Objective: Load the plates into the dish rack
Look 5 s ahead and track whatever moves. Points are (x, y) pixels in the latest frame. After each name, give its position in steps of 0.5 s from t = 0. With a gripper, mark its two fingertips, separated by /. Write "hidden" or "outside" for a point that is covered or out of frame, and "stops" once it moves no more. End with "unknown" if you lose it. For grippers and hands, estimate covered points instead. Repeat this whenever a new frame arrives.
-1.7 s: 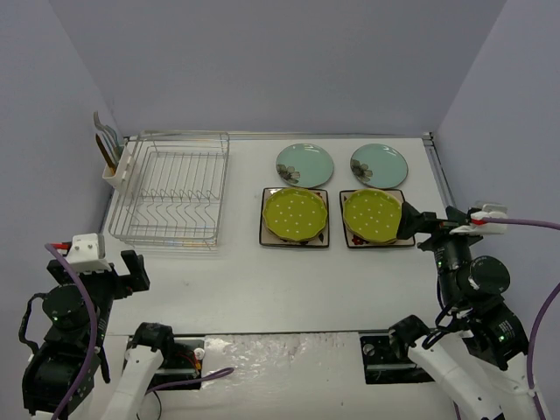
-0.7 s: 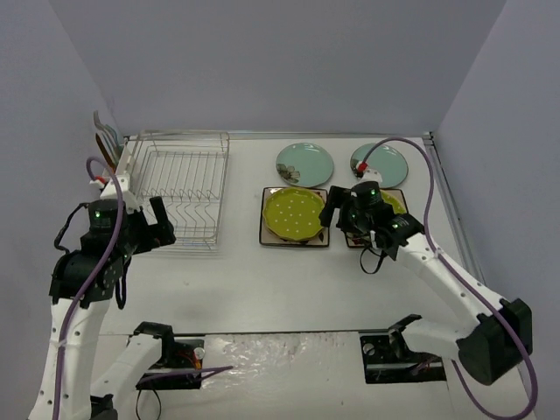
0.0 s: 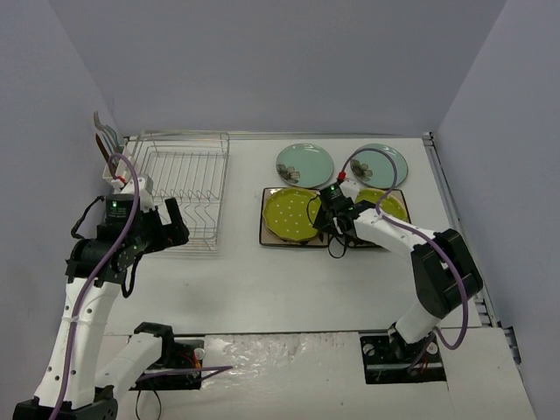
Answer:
green polka-dot plate: (295, 214) (295, 214) (295, 213) (294, 214) (294, 217) (294, 221) (294, 223) (294, 223) (293, 222) (287, 219) (283, 208)
robot's left gripper: (150, 239)/(187, 231) (153, 240)/(189, 233) (166, 243)/(199, 233) (216, 239)/(245, 225) (249, 251)/(274, 232) (261, 250)/(283, 229) (271, 247)/(288, 228) (278, 240)/(285, 230) (278, 233)/(283, 226) (268, 227)/(272, 222) (262, 216)/(268, 211)
robot's right gripper: (319, 226)/(329, 229) (320, 221)/(326, 224) (322, 220)/(325, 221) (324, 216)/(326, 217) (319, 223)/(322, 224) (319, 228)/(322, 229) (318, 230)/(320, 232) (320, 231)/(322, 233) (321, 228)/(325, 231) (318, 221)/(327, 227) (332, 198)/(349, 206)

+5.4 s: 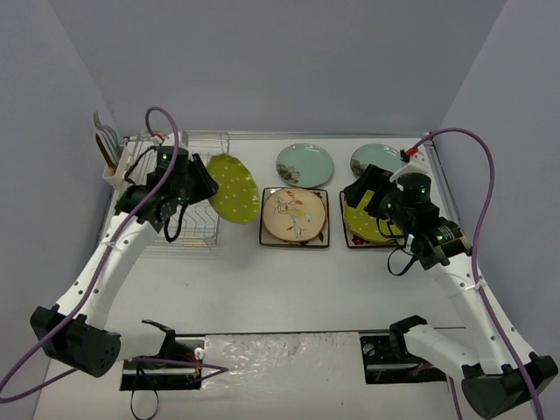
green polka-dot plate: (232, 188) (164, 180) (122, 179) (122, 180) (129, 185) (135, 195) (132, 197) stops
robot's left gripper: (210, 188)/(216, 185) (123, 156)/(132, 157) (107, 166)/(114, 168) (102, 161)/(110, 164) (113, 173)/(120, 175) (110, 176)/(128, 179) (96, 169)/(133, 166) (160, 191)/(195, 189) (176, 200)/(210, 198) (185, 203)/(218, 201) (208, 205)/(240, 204)
robot's right gripper: (346, 190)/(373, 198) (341, 192)/(373, 196) (336, 195)/(368, 196) (334, 197)/(366, 197) (334, 197)/(366, 197) (342, 202)/(374, 205) (369, 208)/(398, 222) (387, 227)/(405, 242) (389, 236)/(395, 242) (394, 232)/(395, 234) (388, 230)/(389, 232)

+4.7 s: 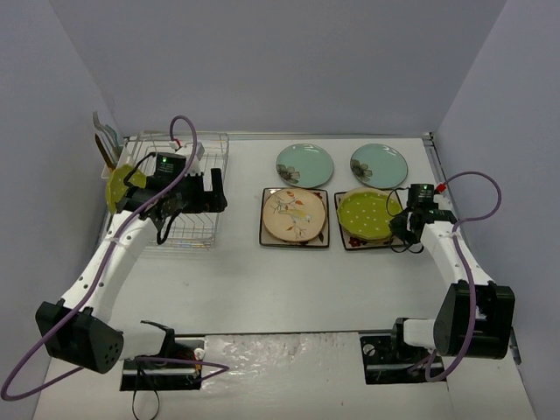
green polka-dot plate: (369, 215) (360, 218) (343, 220) (329, 222) (328, 220) (328, 219) (330, 216) (327, 207) (275, 190) (181, 174) (138, 173)
robot's left gripper: (192, 204)/(225, 203) (219, 207)/(251, 207) (241, 209)/(272, 210) (268, 216)/(296, 213) (289, 221)/(313, 215) (302, 219)/(319, 213) (306, 220)/(312, 217) (305, 200)/(309, 198) (265, 192)/(270, 191) (144, 160)/(152, 160) (117, 164)/(124, 166)
robot's right gripper: (392, 230)/(394, 232) (383, 234)/(385, 235) (362, 233)/(364, 235) (358, 229)/(360, 230) (356, 226)/(358, 228) (355, 226)/(357, 227) (356, 227)/(358, 228) (353, 200)/(365, 209) (351, 180)/(372, 193) (342, 185)/(365, 194) (335, 193)/(358, 201)

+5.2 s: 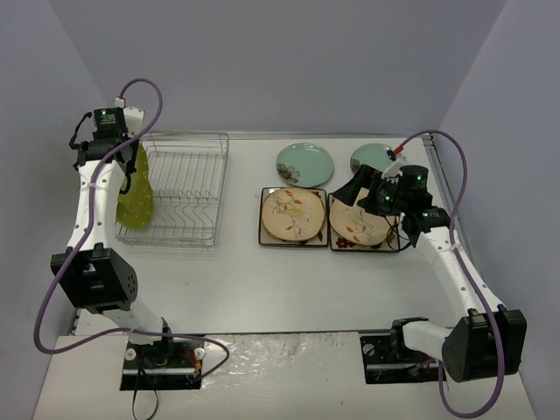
green polka-dot plate: (134, 175) (140, 189) (142, 198) stops
round beige bird plate: (361, 217) (361, 217) (361, 217) (361, 217) (361, 217) (361, 216) (361, 216) (358, 211) (335, 194) (325, 191) (325, 187)
robot's left gripper: (116, 165)/(124, 167) (125, 177)/(132, 179) (125, 182)/(139, 185) (114, 179)/(150, 181) (174, 184)/(209, 185) (195, 207)/(227, 208) (208, 207)/(239, 206) (233, 209)/(261, 206) (268, 195)/(295, 190) (292, 196)/(308, 191) (302, 189)/(305, 188)
robot's right gripper: (334, 194)/(357, 202) (334, 197)/(357, 205) (340, 201)/(364, 212) (362, 212)/(388, 228) (376, 228)/(394, 244) (374, 229)/(386, 240) (381, 228)/(383, 230) (384, 224)/(385, 226) (364, 204)/(366, 205) (352, 200)/(354, 201) (352, 197)/(353, 198)

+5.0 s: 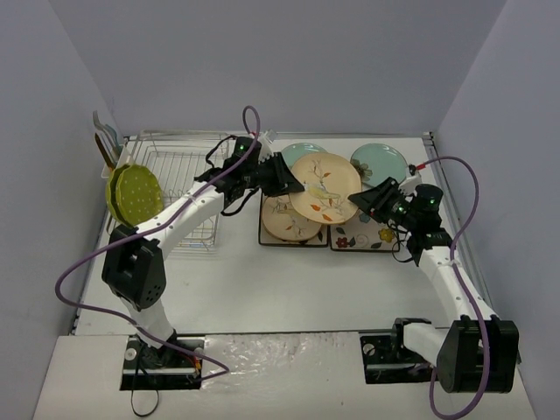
round beige bird plate: (326, 187) (247, 181) (150, 164) (150, 180) (152, 192) stops
robot's left gripper: (300, 190)/(304, 189) (225, 179)/(229, 178) (125, 157)/(131, 158) (131, 169)/(136, 170) (134, 181)/(141, 183) (120, 179)/(150, 184) (139, 171)/(174, 164) (167, 199)/(196, 188) (164, 202)/(194, 192) (165, 202)/(195, 192) (180, 211)/(210, 202)
robot's right gripper: (350, 197)/(354, 201) (344, 188)/(363, 197) (337, 189)/(355, 197) (335, 191)/(354, 199) (334, 193)/(353, 201) (322, 201)/(343, 210) (309, 216)/(328, 225) (304, 217)/(319, 226) (312, 217)/(328, 226) (307, 222)/(321, 231) (305, 224)/(314, 229)

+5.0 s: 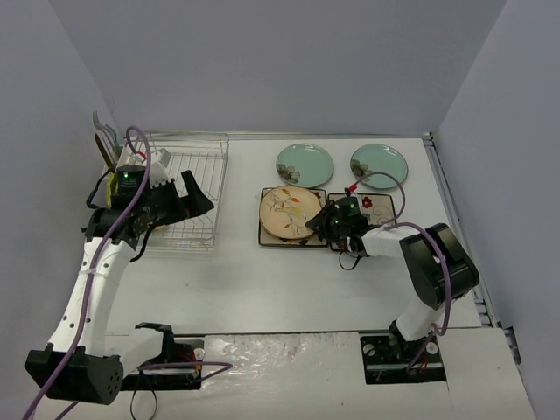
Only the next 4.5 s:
round beige bird plate: (291, 212) (292, 213) (297, 212) (295, 196) (290, 188) (291, 185) (257, 186) (199, 171) (165, 176) (158, 190)
robot's left gripper: (182, 213)/(211, 204) (208, 218)/(236, 210) (229, 213)/(254, 202) (248, 208)/(273, 196) (262, 202)/(279, 193) (270, 193)/(275, 190) (247, 199)/(252, 198) (159, 162)/(166, 163) (138, 170)/(144, 172) (149, 183)/(155, 185)
robot's right gripper: (306, 224)/(313, 229) (314, 224)/(316, 225) (323, 219)/(325, 220) (319, 205)/(320, 207) (315, 199)/(316, 201) (316, 199)/(317, 201) (317, 190)/(333, 200) (327, 193)/(349, 201) stops

